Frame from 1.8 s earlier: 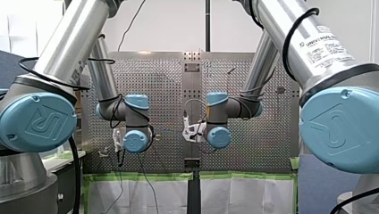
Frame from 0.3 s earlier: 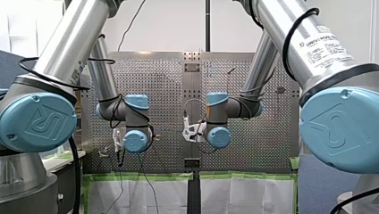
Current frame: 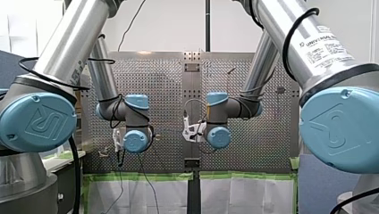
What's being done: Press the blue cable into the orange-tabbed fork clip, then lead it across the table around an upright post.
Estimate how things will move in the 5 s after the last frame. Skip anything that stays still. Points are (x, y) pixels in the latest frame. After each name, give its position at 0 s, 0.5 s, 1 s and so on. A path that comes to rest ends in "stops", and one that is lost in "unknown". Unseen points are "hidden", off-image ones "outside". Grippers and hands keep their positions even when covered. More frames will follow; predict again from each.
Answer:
blue cable: (142, 167) (142, 167) (142, 167) (142, 167) (142, 167) (141, 168) (140, 169) (139, 170) (138, 172) (133, 169) (132, 171)
robot's left gripper: (149, 131) (149, 131) (149, 131) (149, 131) (149, 131) (148, 136) (148, 137) (148, 137) (147, 138) (141, 131) (144, 129)
robot's right gripper: (203, 126) (203, 126) (203, 126) (203, 126) (203, 126) (203, 126) (203, 126) (199, 134) (202, 150) (194, 129) (190, 136)

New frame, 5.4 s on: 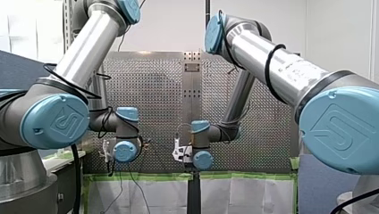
robot's left gripper: (138, 140) (134, 144) (135, 143) (138, 148) (138, 151) (135, 149) (137, 147) (137, 147) (137, 146) (136, 145) (135, 144)
robot's right gripper: (192, 148) (193, 151) (191, 145) (192, 143) (193, 147) (191, 147) (191, 146) (194, 146) (197, 146) (199, 143) (202, 140)

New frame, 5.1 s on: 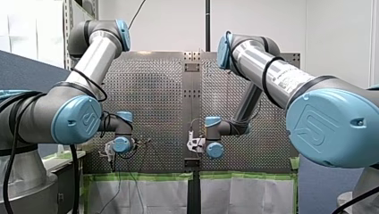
blue cable: (129, 169) (130, 169) (136, 169) (141, 169) stops
robot's left gripper: (134, 144) (135, 145) (132, 152) (133, 157) (135, 154) (137, 146) (139, 146) (140, 146) (141, 146) (145, 145) (149, 142)

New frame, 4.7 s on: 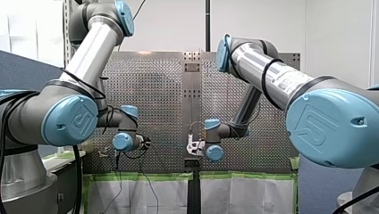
blue cable: (141, 169) (141, 168) (141, 168) (141, 168) (141, 168) (141, 168) (141, 168) (141, 168) (142, 167) (143, 161) (144, 154)
robot's left gripper: (147, 143) (150, 141) (151, 139) (154, 140) (157, 146) (156, 144) (156, 143) (154, 142) (156, 141) (160, 128) (162, 110)
robot's right gripper: (202, 144) (203, 144) (202, 144) (202, 144) (201, 145) (201, 145) (201, 145) (201, 145) (201, 141) (201, 127) (200, 111)

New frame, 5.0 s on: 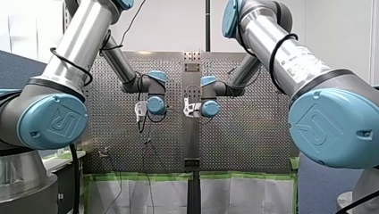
blue cable: (144, 154) (146, 146) (148, 140) (149, 135) (150, 134) (151, 133) (152, 133) (153, 132) (153, 131) stops
robot's left gripper: (162, 110) (166, 89) (169, 75) (174, 65) (182, 54) (189, 56) (197, 59) (200, 47) (203, 53) (208, 56) (213, 64)
robot's right gripper: (200, 111) (200, 89) (202, 66) (209, 57) (217, 51) (223, 51) (231, 51) (236, 51) (239, 52) (246, 52) (252, 53)

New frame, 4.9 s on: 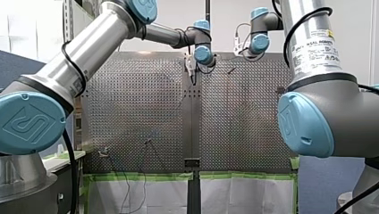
blue cable: (155, 130) (159, 129) (163, 128) (167, 125) (170, 122) (175, 118) (181, 113) (187, 108) (192, 104) (196, 101) (199, 98)
robot's left gripper: (212, 62) (215, 66) (217, 78) (217, 80) (216, 81) (214, 82) (213, 83) stops
robot's right gripper: (252, 53) (256, 58) (256, 68) (255, 79) (255, 89) (255, 100) (259, 111) (259, 127) (262, 140) (269, 149) (277, 156)

